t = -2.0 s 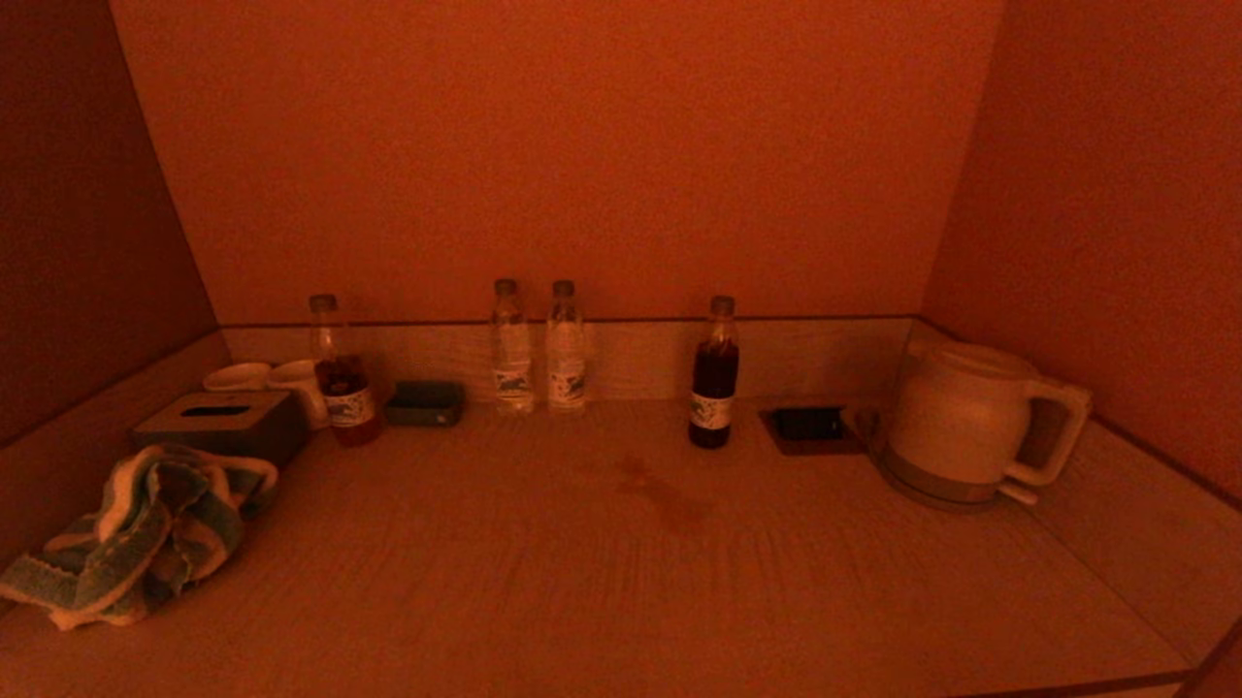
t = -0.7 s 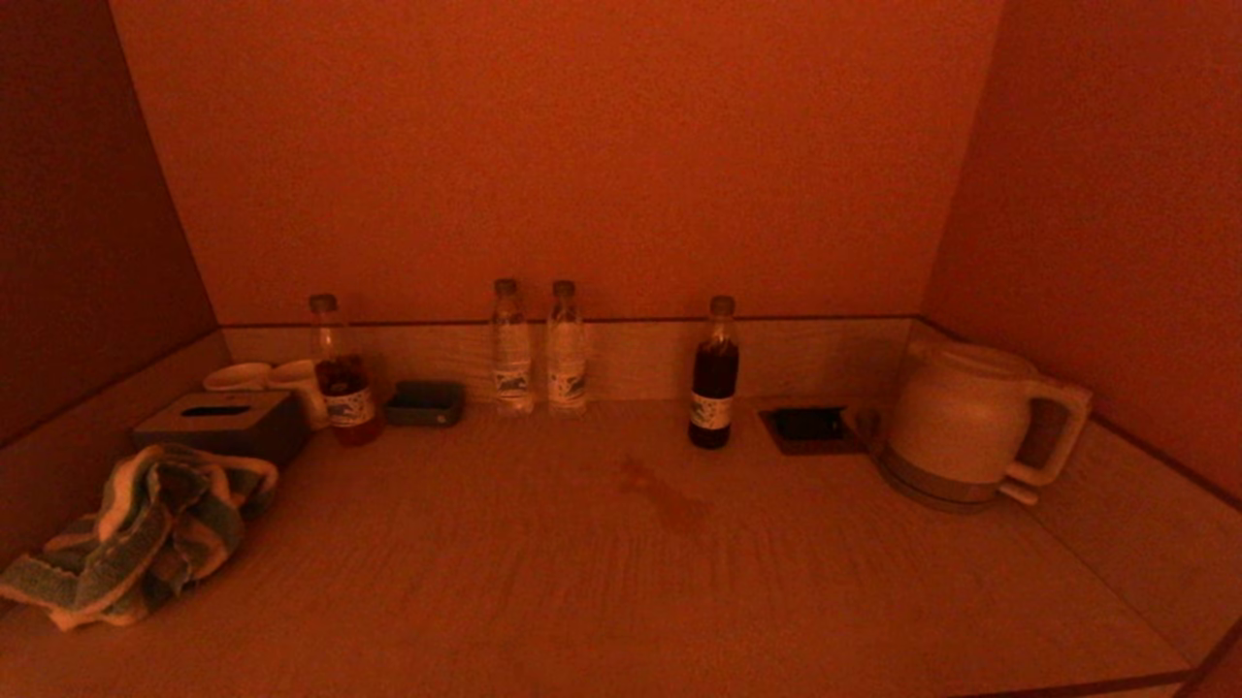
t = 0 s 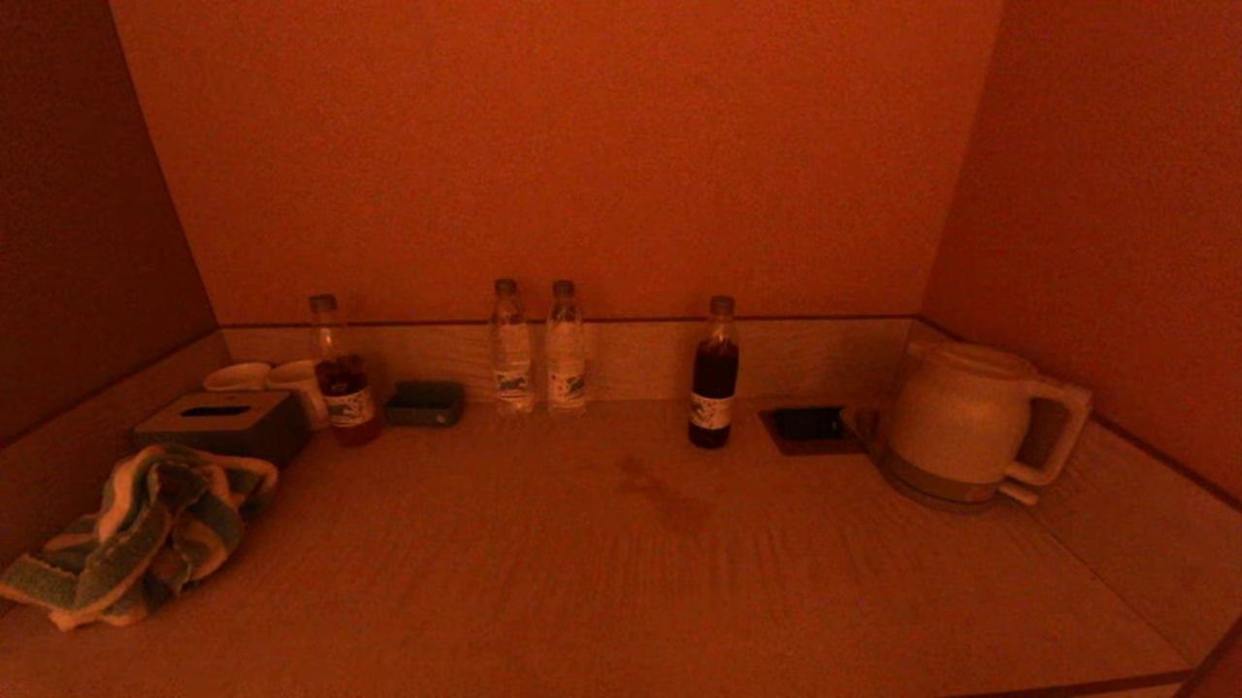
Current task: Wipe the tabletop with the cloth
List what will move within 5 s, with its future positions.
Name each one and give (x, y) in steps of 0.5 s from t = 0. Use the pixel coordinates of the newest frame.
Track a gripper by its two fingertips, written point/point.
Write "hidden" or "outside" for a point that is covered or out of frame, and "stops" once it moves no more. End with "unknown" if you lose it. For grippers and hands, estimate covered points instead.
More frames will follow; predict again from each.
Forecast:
robot's left gripper: outside outside (128, 477)/(132, 477) (150, 491)/(199, 492) (105, 474)/(204, 474) (67, 458)/(192, 455) (85, 481)/(209, 471) (82, 496)/(204, 483) (118, 521)/(200, 511) (164, 521)/(171, 520) (156, 514)/(164, 513)

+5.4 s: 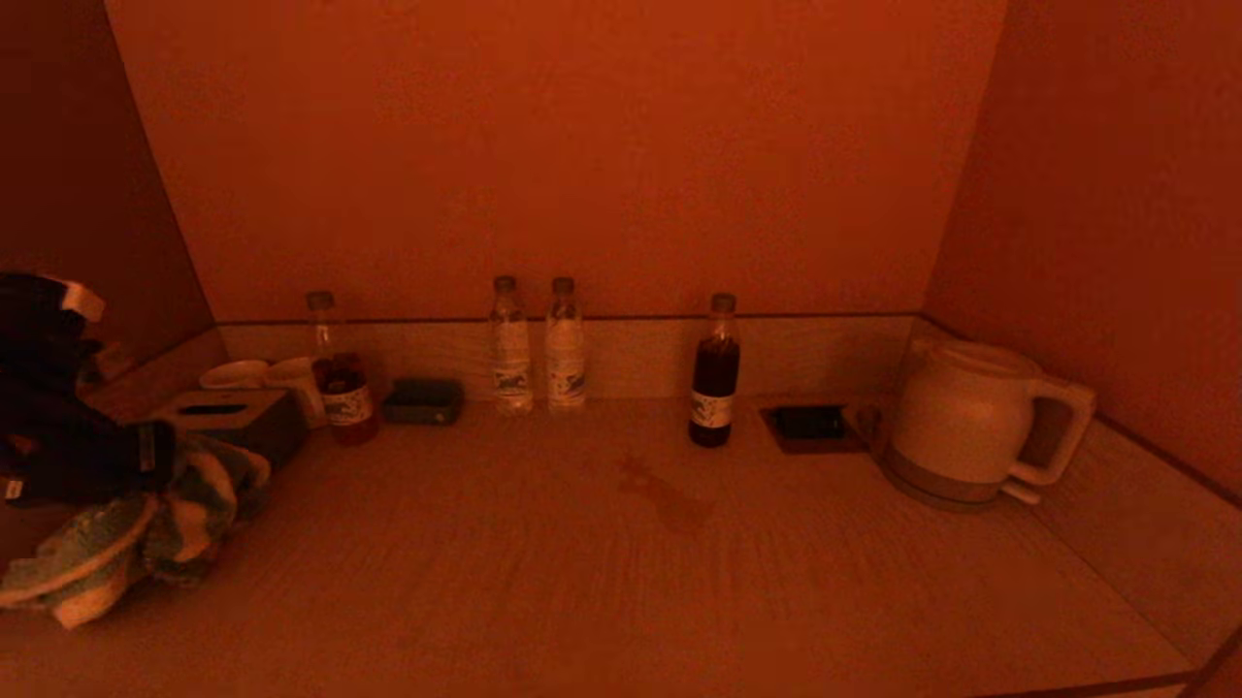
striped cloth: (140, 523) (170, 485) (200, 447) (289, 420) (387, 395) (485, 370) (520, 408) (551, 450) (582, 493) stops
robot's left gripper: (157, 481)/(165, 479) (164, 340)/(169, 337) (166, 251)/(169, 248) (288, 197)/(291, 193) (389, 206)/(391, 203) (479, 209)/(481, 206) (595, 295)/(599, 293) (643, 374)/(647, 373) (654, 452)/(658, 451) (640, 474)/(645, 474) (620, 484)/(625, 484)

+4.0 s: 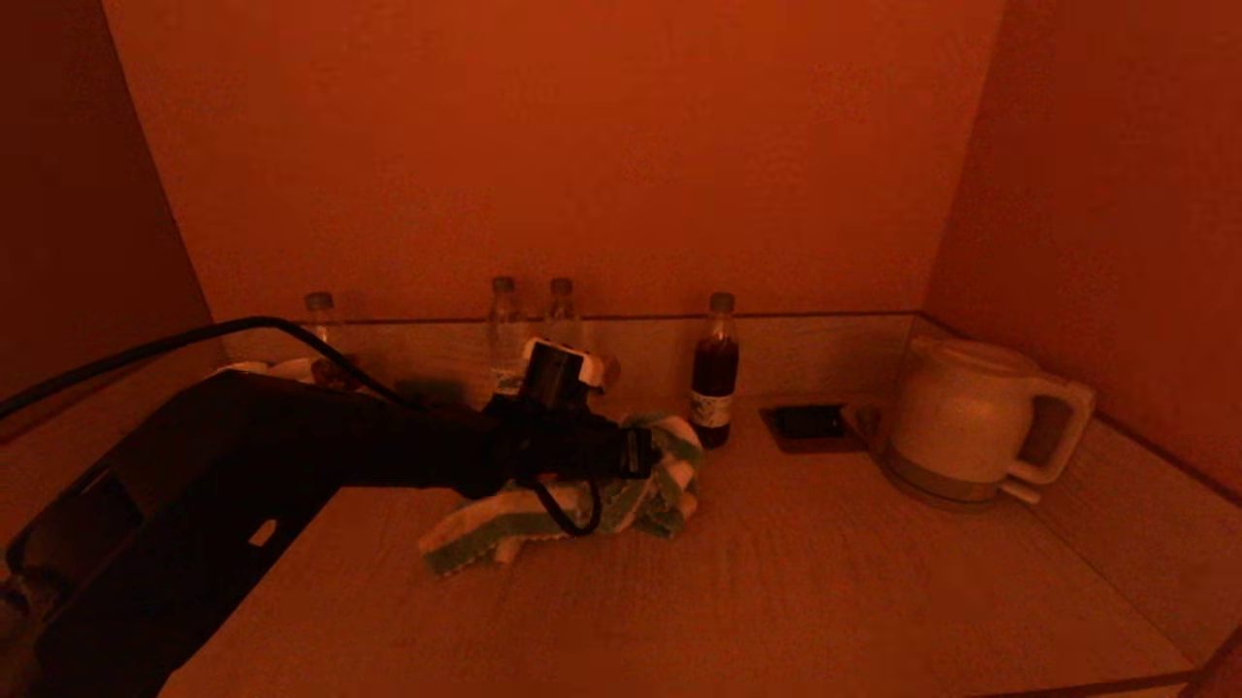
striped cloth: (582, 493) (581, 494) (579, 496) (580, 497) (585, 498) (598, 501) (608, 504) (618, 508) (590, 505) (538, 499) (504, 494)
robot's left gripper: (654, 452)/(658, 451) (640, 474)/(645, 474) (620, 484)/(625, 484) (612, 486)/(617, 486) (649, 499)/(654, 500) (708, 518)/(713, 520) (726, 511)/(732, 513) (697, 499)/(703, 500) (677, 506)/(681, 507) (626, 485)/(630, 486) (577, 458)/(581, 459)

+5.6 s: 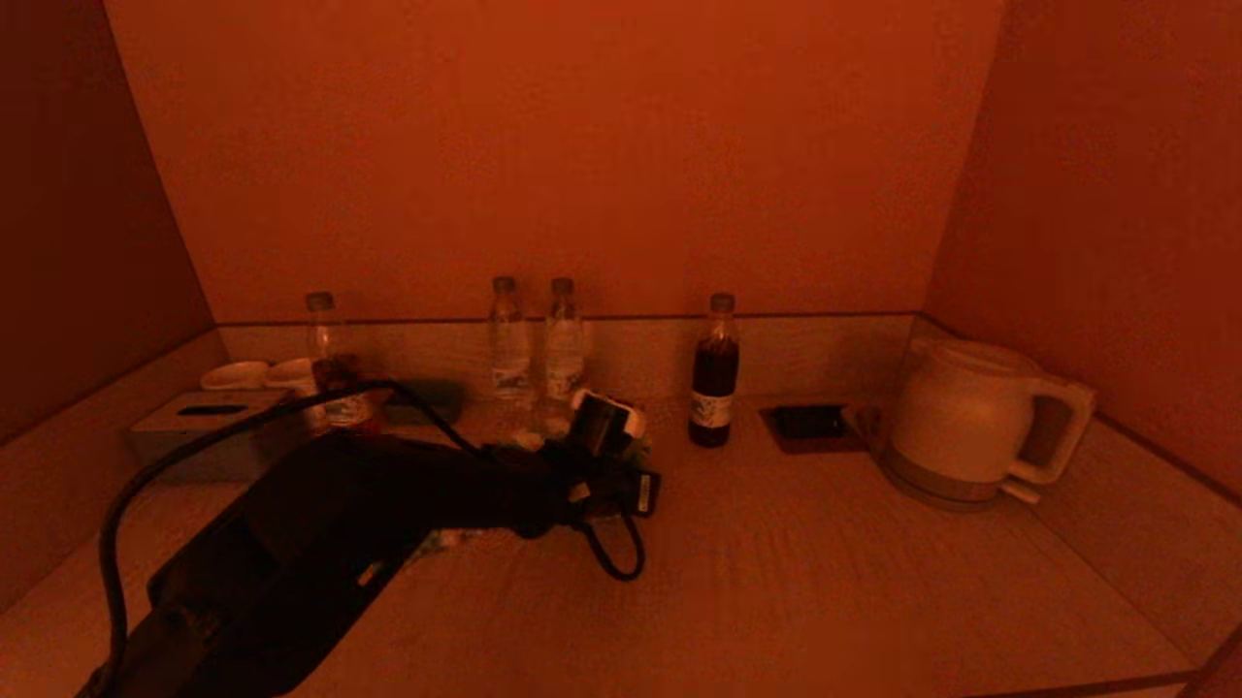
striped cloth: (543, 485) (609, 490) (621, 494) (621, 494) (619, 493) (596, 491) (550, 489) (532, 490) (581, 489) (636, 494) (632, 480)
robot's left gripper: (636, 471)/(640, 472) (706, 494)/(711, 495) (726, 496)/(731, 499) (714, 489)/(718, 492) (705, 485)/(709, 488) (685, 489)/(689, 492) (625, 460)/(629, 462) (608, 439)/(612, 441) (697, 463)/(702, 465) (774, 462)/(779, 465) (741, 388)/(747, 390)

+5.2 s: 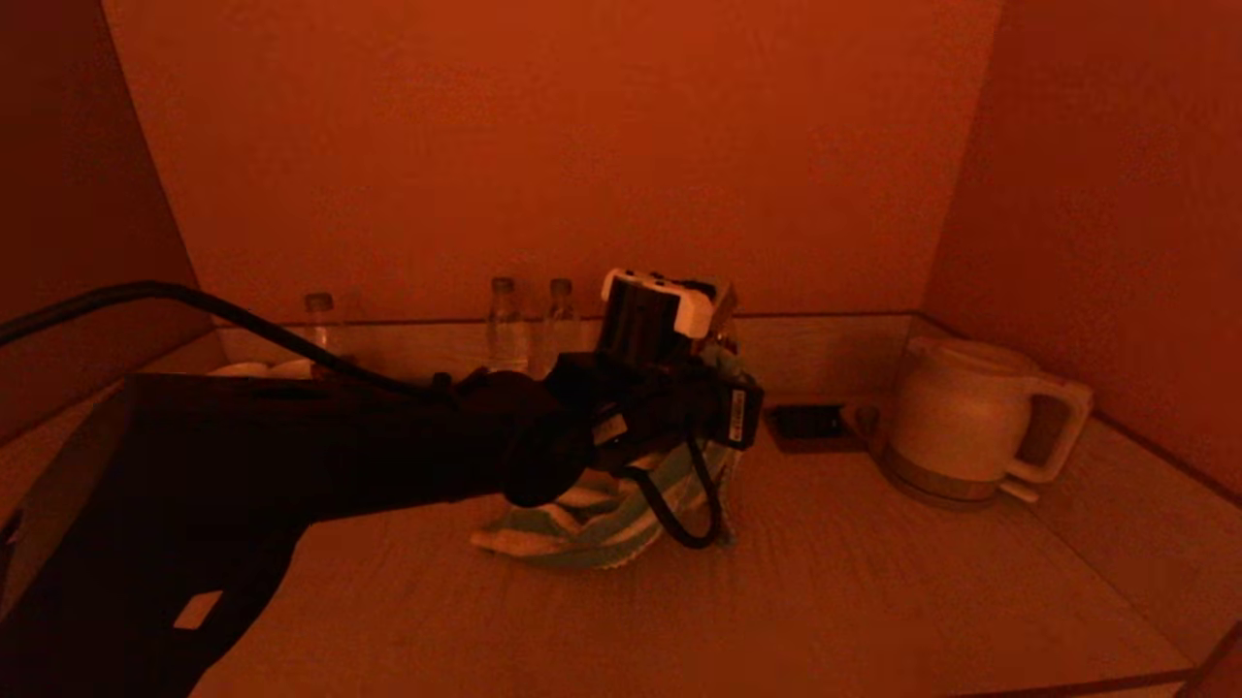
striped cloth: (631, 475) (620, 482) (603, 504) (606, 513) (606, 514) (584, 487) (559, 468) (533, 448) (523, 427) (535, 402) (546, 378)
robot's left gripper: (731, 377)/(737, 379) (664, 370)/(670, 371) (635, 419)/(640, 420) (650, 490)/(655, 492) (650, 496)/(657, 497) (632, 402)/(638, 401) (590, 326)/(597, 325) (546, 268)/(554, 266) (525, 229)/(533, 226) (527, 229)/(535, 227) (553, 188)/(561, 185)
robot's right gripper: outside outside outside outside outside outside outside outside outside outside (1028, 451)/(1029, 451)

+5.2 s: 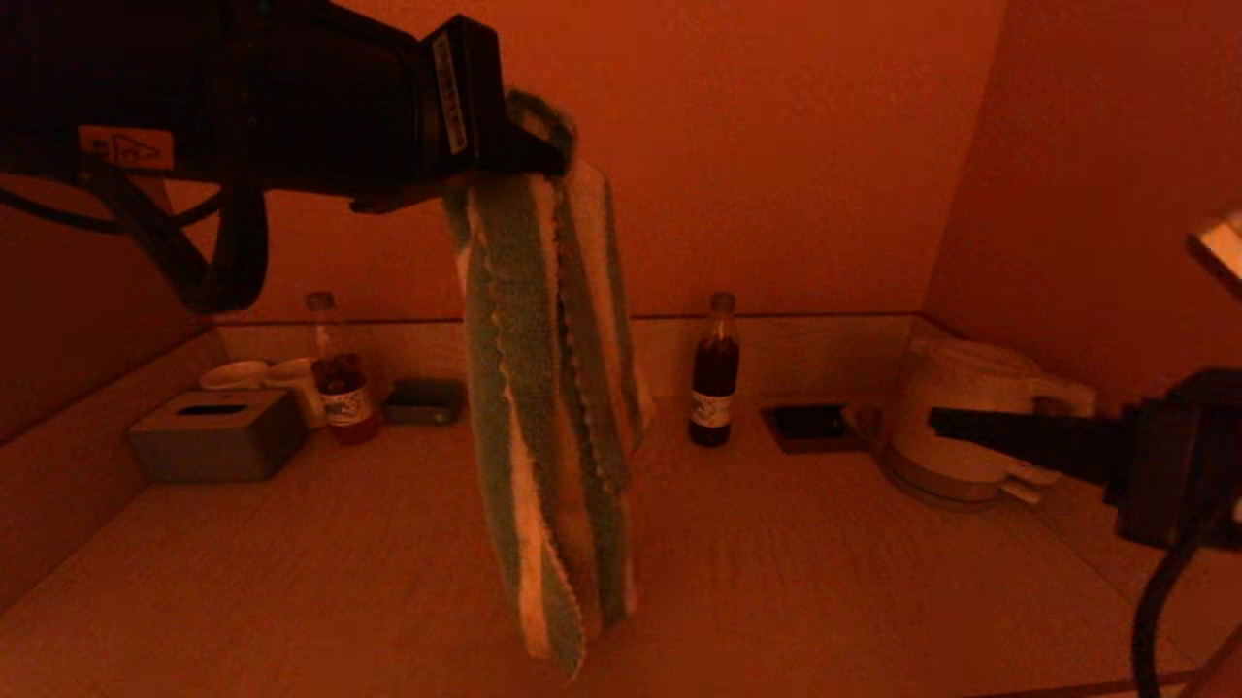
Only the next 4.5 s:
striped cloth: (551, 368) (539, 338) (532, 317) (544, 325) (552, 311) (557, 300) (548, 297) (544, 298) (566, 302) (581, 287)
robot's left gripper: (553, 155)/(561, 152) (535, 116)/(542, 113) (542, 108)/(549, 105) (541, 91)/(547, 88) (553, 57)/(559, 53) (555, 55)/(561, 52) (546, 59)/(552, 56) (546, 74)/(551, 71) (560, 88)/(566, 84) (572, 67)/(577, 63)
robot's right gripper: (925, 407)/(925, 407) (772, 370)/(775, 369) (641, 405)/(691, 389) (581, 431)/(652, 414) (556, 476)/(627, 445) (597, 514)/(656, 468) (634, 486)/(687, 420) (652, 446)/(700, 372) (650, 459)/(680, 362) (636, 504)/(649, 393)

